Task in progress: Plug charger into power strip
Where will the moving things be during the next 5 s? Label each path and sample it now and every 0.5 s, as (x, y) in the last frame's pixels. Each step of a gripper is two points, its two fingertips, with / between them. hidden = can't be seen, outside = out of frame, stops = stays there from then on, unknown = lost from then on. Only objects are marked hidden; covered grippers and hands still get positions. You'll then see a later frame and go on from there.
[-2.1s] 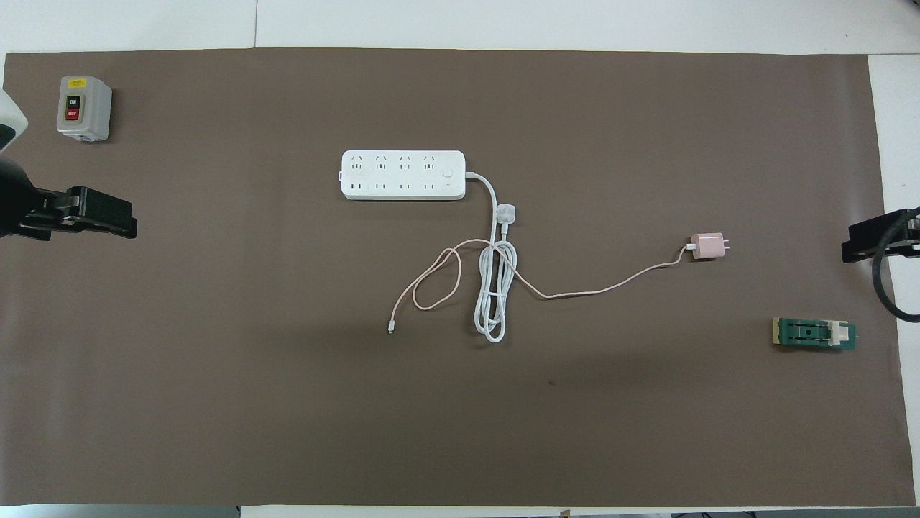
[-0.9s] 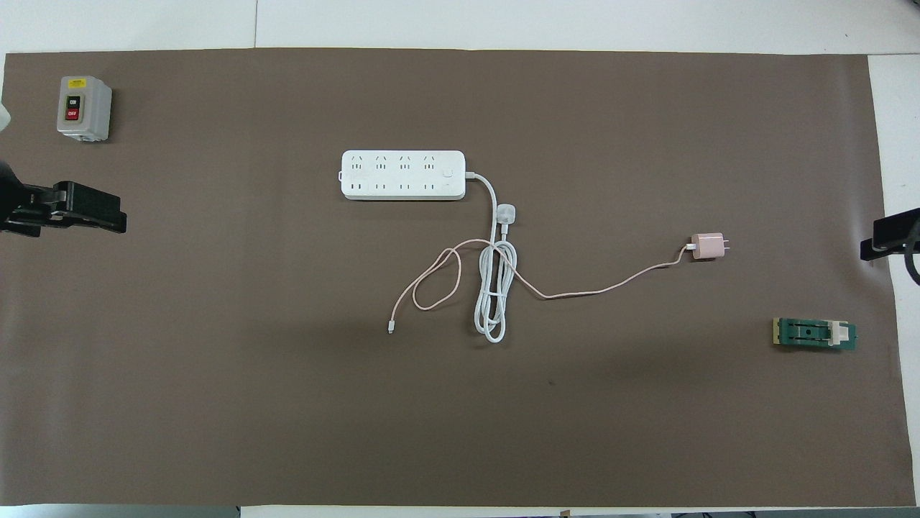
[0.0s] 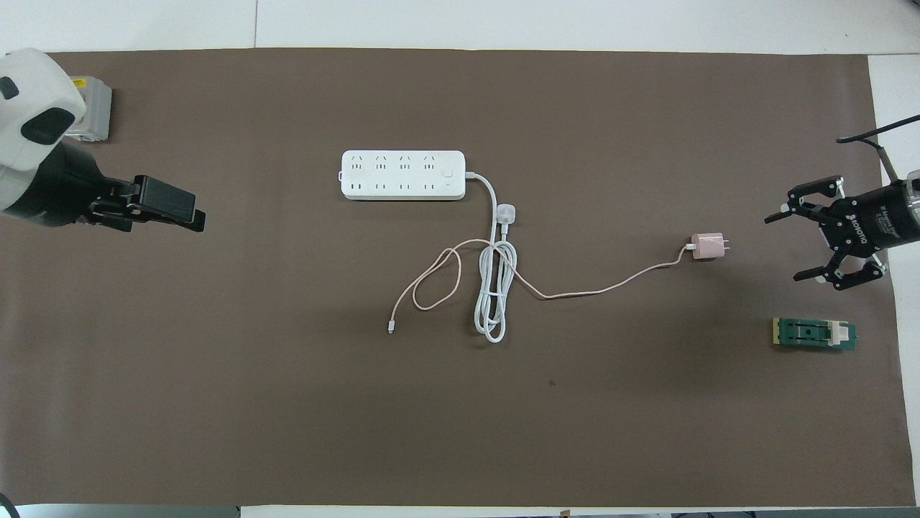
pink charger with cable: (707, 246) (707, 246) (707, 246) (707, 248) (706, 250) (701, 254) (679, 237) (614, 192) (517, 173) (452, 182) (422, 187)
robot's left gripper: (197, 221)/(129, 223) (266, 190)/(223, 204) (322, 138)/(307, 166) (362, 146)/(361, 173) (368, 166)/(372, 191) (385, 183)/(389, 205) (394, 186)/(399, 208) (400, 188)/(407, 211) (400, 185)/(408, 208) (394, 182)/(401, 202) (391, 177)/(396, 195)
robot's right gripper: (795, 275)/(768, 223) (748, 276)/(730, 226) (730, 283)/(712, 235) (725, 282)/(709, 235) (718, 273)/(707, 239) (712, 267)/(704, 243) (696, 251)/(687, 226) (628, 206)/(621, 179) (524, 191)/(520, 162) (456, 199)/(454, 170) (433, 203)/(431, 172)

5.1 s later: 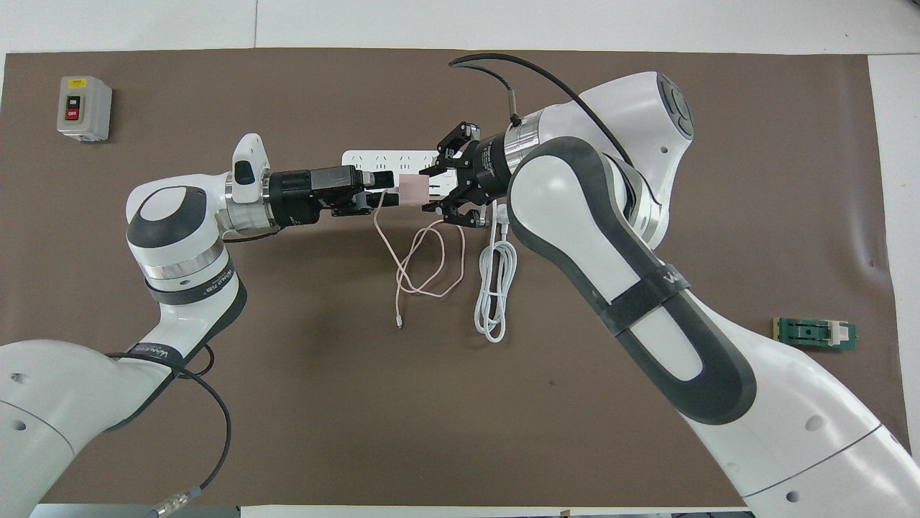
pink charger with cable: (414, 189) (410, 191) (410, 191) (408, 189) (388, 178) (369, 163) (329, 157) (250, 182) (173, 203) (107, 213) (87, 211)
robot's left gripper: (391, 177)/(396, 195) (394, 178)/(398, 195) (403, 182)/(404, 188) (402, 182)/(403, 187) (378, 169)/(378, 172) (364, 156)/(363, 158) (325, 143)/(322, 147) (242, 163)/(234, 169) (170, 197)/(155, 204) (107, 198)/(88, 205) (85, 192)/(64, 206)
robot's right gripper: (427, 206)/(425, 176) (424, 209)/(421, 179) (424, 208)/(422, 178) (423, 207)/(421, 177) (443, 204)/(444, 145) (532, 175)/(533, 114) (621, 191)/(598, 133) (717, 192)/(666, 157) (809, 196)/(741, 187) (859, 239)/(782, 234) (902, 254)/(819, 251)

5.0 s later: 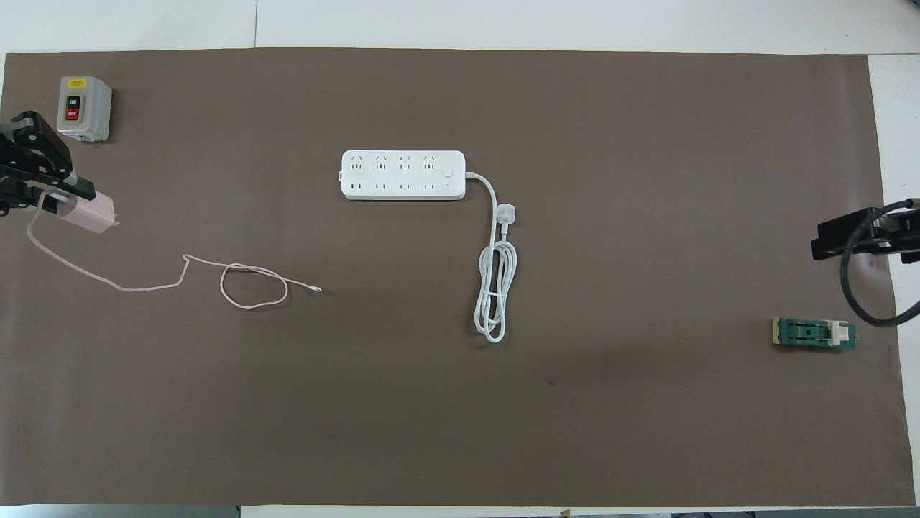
pink charger with cable: (88, 211) (78, 182) (165, 150) (236, 138) (297, 144) (334, 164) (345, 173) (351, 179) stops
robot's left gripper: (86, 193)/(65, 206) (66, 162)/(48, 184) (152, 126)/(144, 149) (219, 123)/(217, 144) (300, 135)/(299, 154) (325, 152)/(325, 170) (342, 167)/(342, 183) stops
robot's right gripper: (902, 253)/(818, 250) (919, 265)/(833, 261) (919, 265)/(833, 261) outside/(839, 261) stops

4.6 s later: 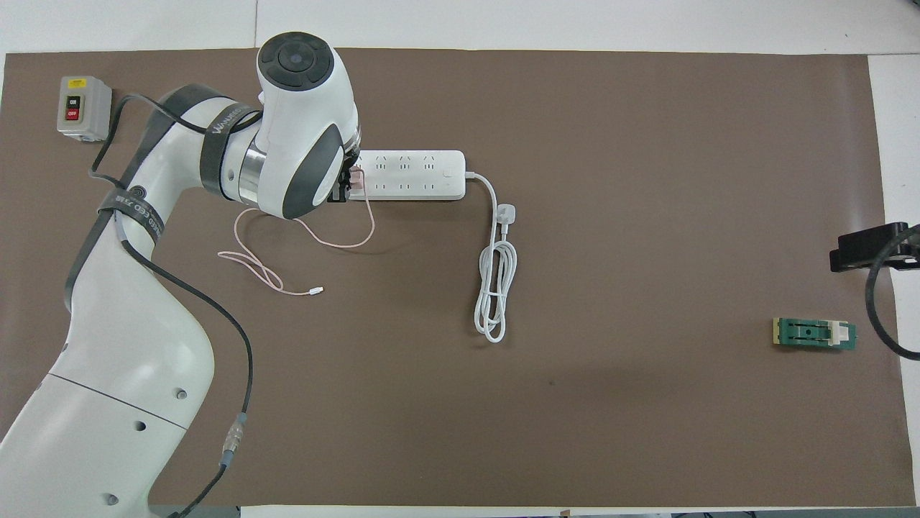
robot's left gripper: (344, 168)/(344, 185) (346, 165)/(346, 181) (345, 166)/(345, 183) (345, 168)/(345, 185) (348, 175)/(347, 191) (348, 174)/(346, 190) (295, 137)/(286, 191) (162, 104)/(131, 161) (48, 118)/outside outside (41, 205)/outside

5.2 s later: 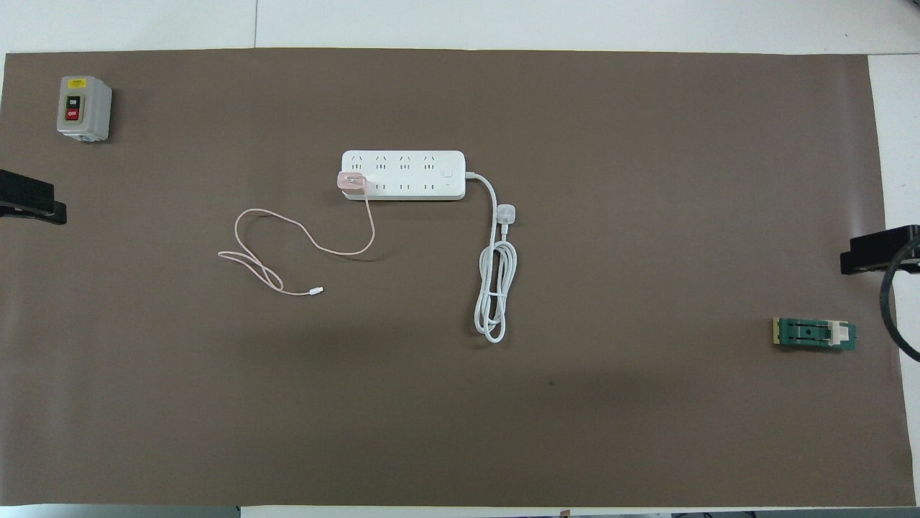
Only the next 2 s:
robot's left gripper: (57, 216)/outside (99, 239)/(15, 240) (103, 246)/(19, 246) (109, 247)/(25, 251) (116, 247)/(33, 253)

